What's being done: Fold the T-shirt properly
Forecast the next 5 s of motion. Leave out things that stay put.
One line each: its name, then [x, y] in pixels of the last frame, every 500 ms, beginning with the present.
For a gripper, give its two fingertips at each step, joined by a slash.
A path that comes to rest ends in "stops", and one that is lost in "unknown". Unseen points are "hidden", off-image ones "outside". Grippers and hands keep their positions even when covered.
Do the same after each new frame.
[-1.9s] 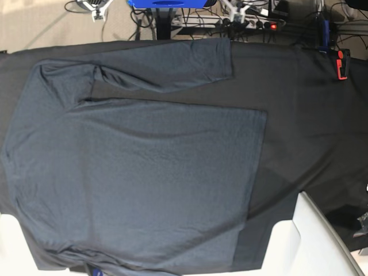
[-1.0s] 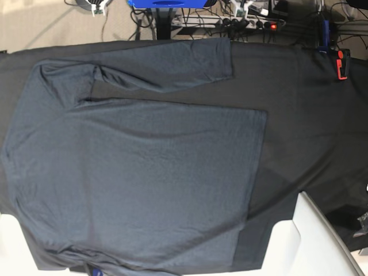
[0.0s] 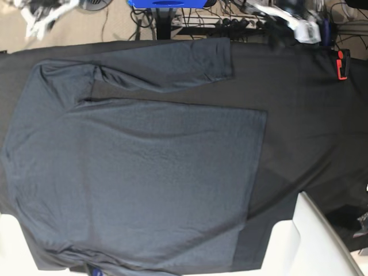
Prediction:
robot's left gripper: [275, 49]/[275, 49] [279, 64]/[279, 64] [253, 66]/[234, 66] [233, 65]/[215, 67] [218, 68]/[216, 68] [218, 67]/[217, 67] [222, 67]/[222, 68] [222, 67]/[221, 67] [222, 68]/[222, 68] [223, 74]/[222, 74] [229, 85]/[228, 85]
robot's right gripper: [49, 29]/[49, 29] [46, 56]/[45, 56] [87, 65]/[56, 69] [80, 72]/[49, 75] [39, 84]/[11, 81] [21, 96]/outside [26, 107]/[7, 97] [31, 109]/[13, 100] [39, 98]/[19, 89] [34, 92]/[29, 90] [29, 105]/[28, 105]

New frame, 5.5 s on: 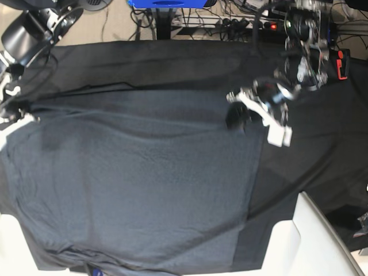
dark blue-grey long-sleeved T-shirt: [131, 178] [131, 182] [132, 185] stops
robot's left gripper: [232, 126]/[232, 126] [237, 158]/[237, 159] [218, 192]/[218, 192] [201, 220]/[200, 220] [172, 235]/[172, 235] [169, 224]/[169, 224] [169, 247]/[169, 246] [155, 262]/[154, 262] outside outside [154, 271]/[141, 268]
robot's right gripper: [25, 117]/[24, 117] [32, 134]/[31, 134] [31, 138]/[31, 138] [30, 143]/[30, 143] [29, 139]/[29, 138] [28, 136]/[28, 136] [28, 141]/[27, 141] [39, 154]/[21, 144] [39, 151]/[19, 143] [43, 146]/[23, 139] [44, 139]/[24, 132]

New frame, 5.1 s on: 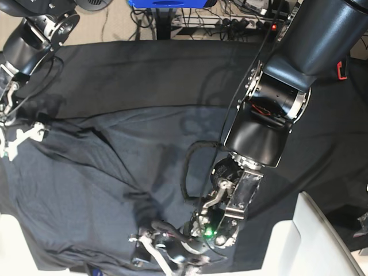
dark blue-grey long-sleeved T-shirt: [132, 187] [132, 187] [132, 187] [132, 187] [132, 187] [132, 187] [132, 187] [132, 186] [132, 180] [132, 171] [133, 157]
robot's left gripper: [163, 271]/[138, 264] [200, 259]/[158, 253] [272, 111]/[238, 113] [275, 89]/[265, 96] [271, 83]/[252, 100] [274, 102]/[258, 122] [270, 119]/[255, 141] [254, 126]/[243, 140] [250, 121]/[250, 121] [266, 111]/[266, 111] [269, 91]/[269, 91]
robot's right gripper: [44, 137]/[24, 130] [33, 135]/[13, 128] [29, 132]/[18, 117] [26, 146]/[18, 129] [28, 132]/[28, 132] [28, 129]/[27, 129] [27, 129]/[27, 128] [27, 129]/[27, 128] [22, 122]/[22, 122] [14, 111]/[14, 111] [15, 92]/[15, 92]

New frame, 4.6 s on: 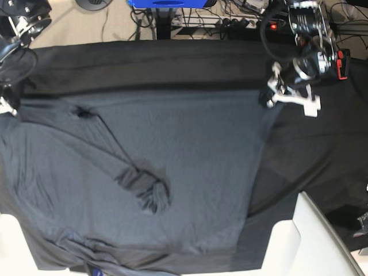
dark blue-grey long-sleeved T-shirt: [132, 169] [133, 156] [134, 145] [134, 139] [133, 139] [133, 140] [133, 140] [133, 142] [133, 147] [132, 151] [132, 153]
robot's left gripper: [266, 107]/[266, 107] [270, 89]/[270, 89] [273, 70]/[273, 70] [279, 62]/[278, 62] [279, 64]/[279, 64] [281, 75]/[281, 75] [281, 75]/[281, 75] [279, 83]/[279, 83] [278, 95]/[277, 95] [277, 101]/[276, 101] [277, 107]/[277, 107]
robot's right gripper: [13, 111]/[13, 110] [16, 89]/[16, 89] [17, 75]/[16, 75] [17, 70]/[17, 69] [17, 65]/[17, 65] [19, 75]/[19, 75] [13, 73]/[13, 73] [21, 83]/[21, 82] [17, 96]/[17, 95] [23, 105]/[23, 105] [25, 103]/[25, 103]

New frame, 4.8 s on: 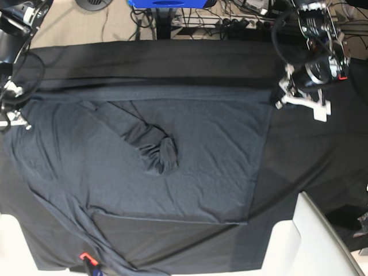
robot's left gripper: [277, 106]/[277, 107] [275, 105]/[275, 105] [276, 113]/[276, 113] [280, 120]/[274, 127] [285, 139]/[277, 150] [331, 116]/[325, 125] [304, 55]/[304, 55] [285, 44]/[285, 44] [284, 40]/[284, 40] [282, 36]/[282, 36] [282, 36]/[282, 36]
robot's right gripper: [24, 103]/[24, 103] [29, 109]/[28, 109] [28, 110]/[28, 109] [26, 118]/[20, 110] [16, 124]/[10, 116] [3, 133]/outside [117, 93]/[117, 93] [162, 94]/[162, 94] [208, 87]/[190, 98] [201, 91]/[185, 100] [193, 85]/[192, 85]

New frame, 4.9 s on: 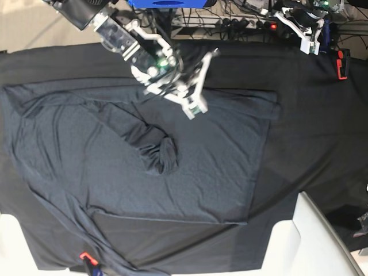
robot's right gripper: [197, 85]/[197, 85] [188, 96]/[188, 96] [182, 105]/[182, 105] [183, 132]/[183, 132] [183, 106]/[183, 106] [172, 105]/[172, 105] [167, 116]/[167, 117] [169, 136]/[169, 136] [156, 144]/[135, 147] [182, 156]/[160, 162] [179, 149]/[159, 154]

